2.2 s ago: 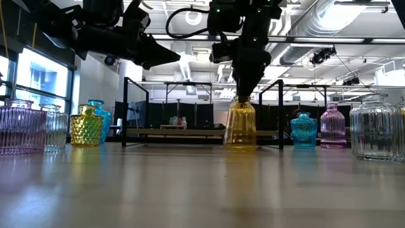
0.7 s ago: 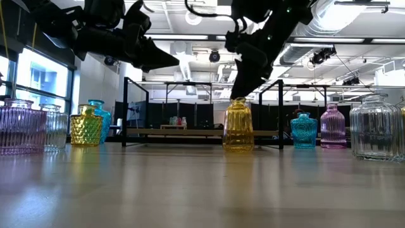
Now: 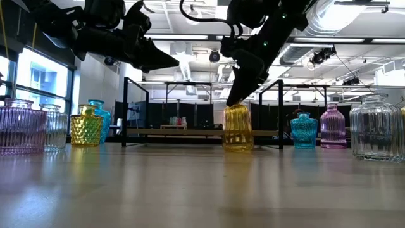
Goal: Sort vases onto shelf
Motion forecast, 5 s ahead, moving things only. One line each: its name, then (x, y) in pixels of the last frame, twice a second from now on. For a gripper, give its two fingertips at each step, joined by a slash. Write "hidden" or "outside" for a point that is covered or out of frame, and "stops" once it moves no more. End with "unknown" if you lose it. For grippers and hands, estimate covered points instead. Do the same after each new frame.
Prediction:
amber ribbed glass vase: (238, 125) (216, 98) (207, 97) (209, 107) (212, 111) (211, 114) stops
robot's right gripper: (229, 105)/(231, 106) (212, 82)/(214, 84) (202, 78)/(206, 79) (206, 93)/(209, 94) (208, 97)/(211, 97) (208, 99)/(211, 100) (207, 101)/(211, 101) (207, 102)/(213, 102) (206, 100)/(211, 101) (213, 80)/(219, 81) (235, 89)/(241, 89)

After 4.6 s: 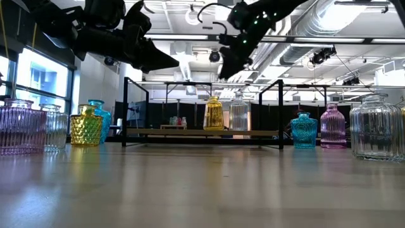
robot's right gripper: (221, 79)/(226, 79) (235, 89)/(241, 89) (234, 97)/(240, 98) (237, 98)/(239, 98) (240, 99)/(243, 99) (240, 99)/(246, 99) (239, 92)/(245, 92) (217, 76)/(222, 78) (208, 93)/(215, 94) (210, 99)/(218, 99) (212, 100)/(219, 100)

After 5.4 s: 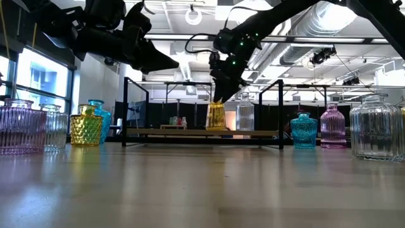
robot's right gripper: (215, 102)/(222, 102) (215, 99)/(222, 100) (210, 97)/(217, 98) (213, 99)/(217, 100) (214, 100)/(218, 100) (216, 100)/(219, 101) (216, 99)/(220, 99) (216, 99)/(219, 99) (216, 99)/(220, 99) (214, 86)/(220, 88) (211, 68)/(213, 68)

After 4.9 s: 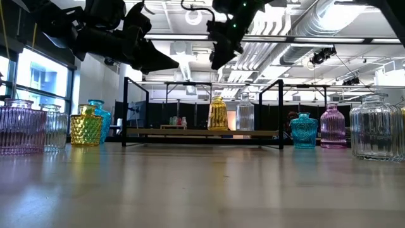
blue textured glass vase: (96, 122) (96, 122) (96, 122) (96, 122) (96, 122) (96, 122) (96, 122) (96, 122) (90, 119) (98, 88) (128, 52)
robot's left gripper: (179, 65)/(179, 65) (179, 62)/(179, 62) (183, 37)/(183, 37) (137, 17)/(137, 17) (108, 42)/(108, 42) (107, 73)/(107, 73) (101, 90)/(102, 90) (95, 105)/(97, 105) (92, 108)/(92, 108) (95, 75)/(96, 75) (125, 27)/(125, 27)
robot's right gripper: (213, 69)/(216, 69) (213, 56)/(213, 56) (234, 48)/(234, 48) (240, 41)/(240, 41) (239, 37)/(239, 37) (239, 38)/(239, 38) (242, 45)/(242, 45) stops

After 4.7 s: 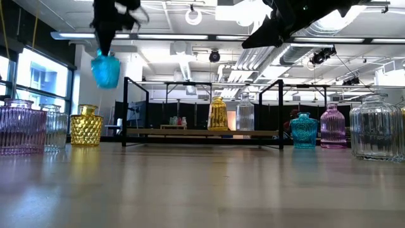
blue textured glass vase: (106, 69) (142, 41) (170, 84) (179, 106) (182, 108) (183, 108) (182, 108) stops
robot's left gripper: (105, 52)/(106, 52) (137, 26)/(138, 25) (168, 68)/(169, 68) (178, 90)/(179, 89) (181, 90)/(184, 89) stops

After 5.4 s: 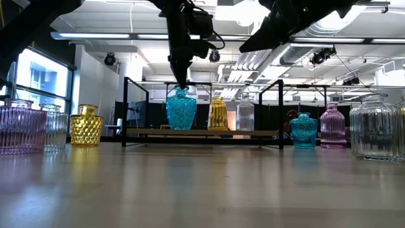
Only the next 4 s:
robot's left gripper: (182, 88)/(183, 88) (179, 67)/(181, 67) (183, 67)/(185, 66) (169, 58)/(169, 58) (153, 57)/(153, 57) (152, 58)/(152, 58) stops
robot's right gripper: (240, 50)/(240, 50) (238, 46)/(238, 46) (224, 33)/(224, 33) (191, 61)/(198, 65) (172, 76)/(184, 79) (177, 84)/(190, 86) (180, 86)/(192, 87) (180, 74)/(190, 74) (177, 91)/(177, 91)

